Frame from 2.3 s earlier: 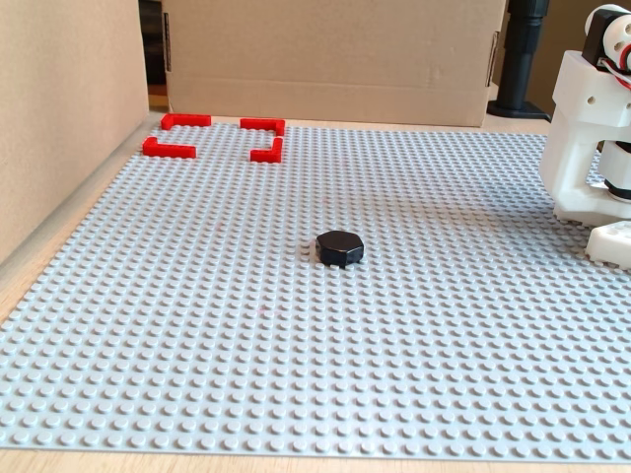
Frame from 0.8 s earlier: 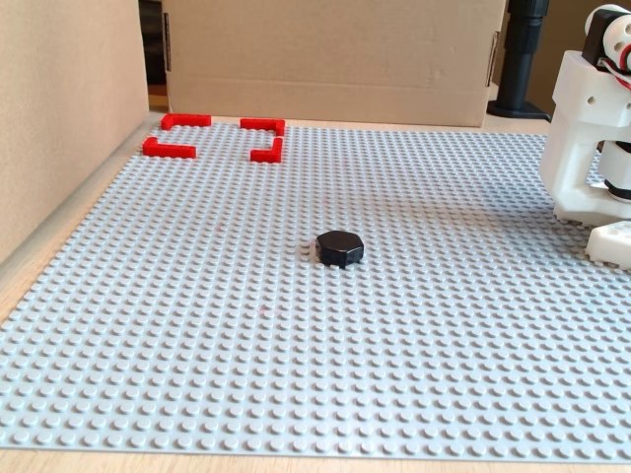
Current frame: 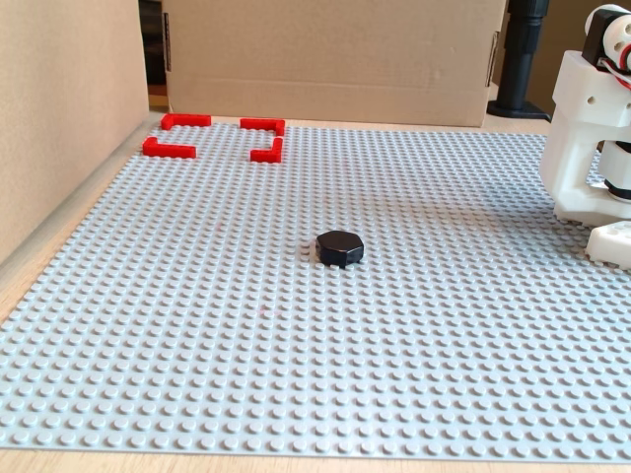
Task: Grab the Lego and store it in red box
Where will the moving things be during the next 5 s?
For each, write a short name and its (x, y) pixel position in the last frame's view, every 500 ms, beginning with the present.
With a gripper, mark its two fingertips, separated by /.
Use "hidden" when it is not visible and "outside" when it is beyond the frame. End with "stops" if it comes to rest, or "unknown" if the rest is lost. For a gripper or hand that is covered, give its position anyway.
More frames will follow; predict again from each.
black hexagonal Lego piece: (339, 247) (339, 247) (339, 247) (339, 247) (339, 247) (339, 247) (339, 247) (339, 247) (339, 247) (340, 251) (335, 227)
white robot gripper: outside outside outside outside (383, 27)/(372, 21) (369, 130)/(349, 115) (358, 209)/(332, 184) (353, 243)/(324, 209) (357, 260)/(325, 221) (358, 266)/(333, 235) (351, 239)/(332, 216)

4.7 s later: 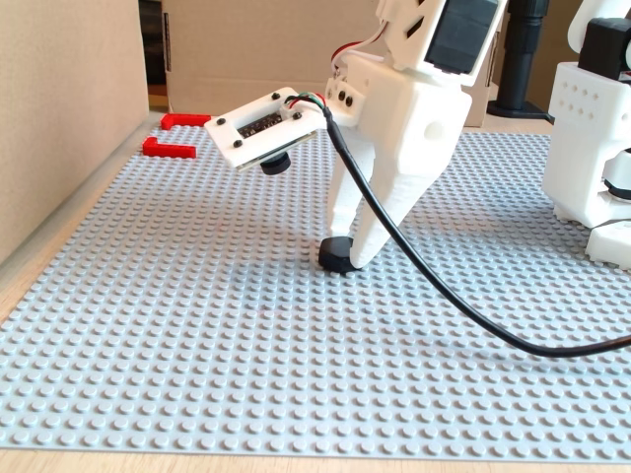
black hexagonal Lego piece: (341, 254) (329, 204) hidden hidden hidden (246, 114) (235, 135) stops
white robot gripper: (357, 266)/(338, 242) (345, 216)/(326, 193) outside outside outside (237, 116)/(260, 111) (226, 91)/(261, 90) (242, 24)/(263, 27) outside outside outside

